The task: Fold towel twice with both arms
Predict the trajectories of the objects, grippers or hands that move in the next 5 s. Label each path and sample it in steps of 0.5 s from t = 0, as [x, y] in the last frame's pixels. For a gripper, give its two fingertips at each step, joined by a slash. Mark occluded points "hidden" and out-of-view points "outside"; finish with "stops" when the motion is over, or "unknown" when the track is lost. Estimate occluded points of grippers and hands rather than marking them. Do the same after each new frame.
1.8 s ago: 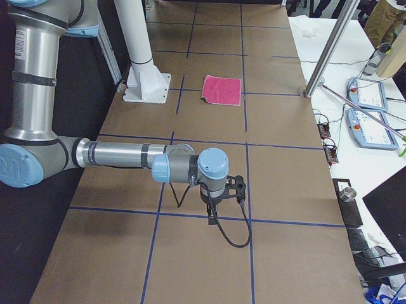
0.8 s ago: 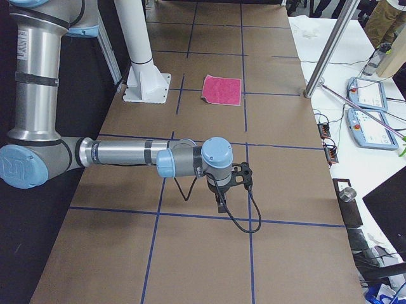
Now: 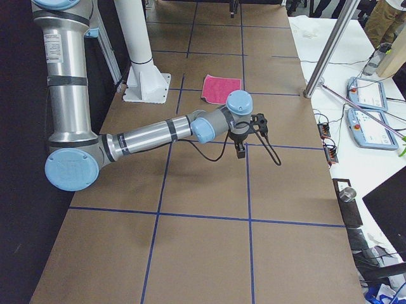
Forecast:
robot's left gripper: [236, 14]/[233, 18] [231, 34]/[229, 38] [219, 52]/[219, 58] [209, 63]/[210, 71] [208, 68]/[209, 76] [208, 72]/[209, 78] [209, 75]/[209, 77] stops
robot's right gripper: [235, 137]/[239, 155] [233, 108]/[234, 123] [221, 91]/[219, 104] [209, 87]/[206, 99] [206, 88]/[203, 97] [207, 90]/[204, 98] [207, 90]/[204, 98] [206, 91]/[203, 99] [206, 94]/[204, 100] [205, 97]/[205, 98] [205, 92]/[205, 92]

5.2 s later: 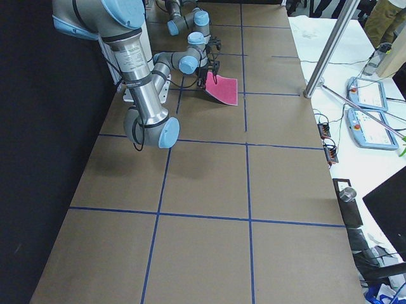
robot's left gripper: [206, 71]/[206, 71] [202, 63]/[202, 63] [207, 66]/[207, 66] [216, 69]/[216, 69] [220, 71]/[220, 71] [225, 71]/[226, 73] [230, 65]/[233, 72] [225, 66]/[228, 73] [216, 71]/[218, 76] [214, 74]/[216, 78] [214, 75]/[216, 79]
robot's right gripper: [204, 89]/[204, 89] [202, 86]/[202, 86] [206, 92]/[206, 92] [213, 96]/[213, 96] [219, 98]/[219, 98] [227, 97]/[227, 97] [237, 90]/[234, 98] [238, 91]/[236, 102] [239, 98]/[239, 111] [239, 103]/[240, 116] [238, 103]/[240, 116]

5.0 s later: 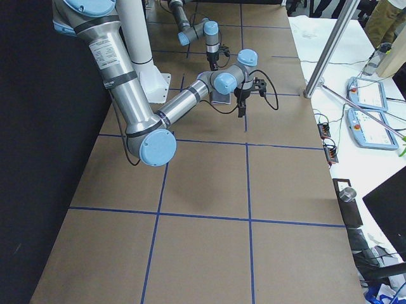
pink and grey towel: [220, 91] [220, 91] [221, 91] hidden hidden hidden hidden hidden [223, 98] stops
robot's left gripper: [214, 75]/[216, 79] [214, 77]/[215, 78] [215, 78]/[215, 78] [220, 85]/[220, 85] [222, 96]/[222, 96] [221, 99]/[222, 100] [225, 90]/[227, 98] [233, 66]/[233, 74] [242, 34]/[238, 40] [240, 9]/[235, 14] outside/[224, 0]
robot's right gripper: [238, 103]/[240, 116] [238, 103]/[240, 117] [240, 108]/[242, 122] [240, 117]/[244, 131] [240, 120]/[244, 133] [239, 120]/[243, 134] [239, 120]/[243, 134] [238, 131]/[244, 145] [229, 160]/[238, 177] [209, 185]/[214, 206] [201, 192]/[204, 213]

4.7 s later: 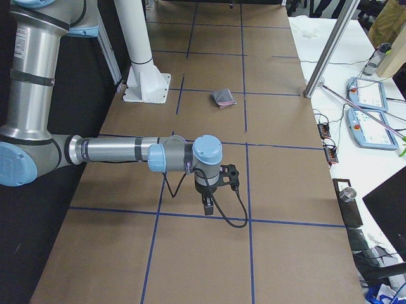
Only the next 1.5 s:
robot's left gripper: [236, 4]/[231, 9] outside stops

